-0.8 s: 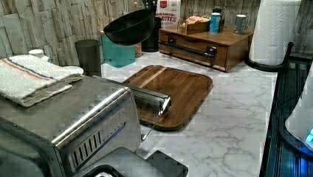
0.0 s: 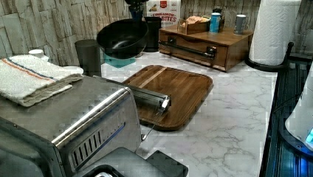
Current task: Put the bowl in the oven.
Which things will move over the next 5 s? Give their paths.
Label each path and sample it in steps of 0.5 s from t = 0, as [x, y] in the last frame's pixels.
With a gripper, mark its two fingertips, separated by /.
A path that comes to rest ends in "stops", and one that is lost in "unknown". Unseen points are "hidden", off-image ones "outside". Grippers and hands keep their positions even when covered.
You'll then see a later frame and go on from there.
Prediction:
black bowl: [123, 39] [118, 62] [113, 85] hidden hidden hidden hidden hidden hidden hidden hidden
robot gripper: [136, 25]/[138, 23] [129, 49]/[131, 47] [121, 72]/[123, 71] [107, 80]/[109, 80] [95, 89]/[98, 89] [89, 94]/[101, 97] [87, 90]/[109, 96] [90, 72]/[114, 78] [96, 63]/[120, 69] [97, 63]/[120, 69] [94, 64]/[118, 71]

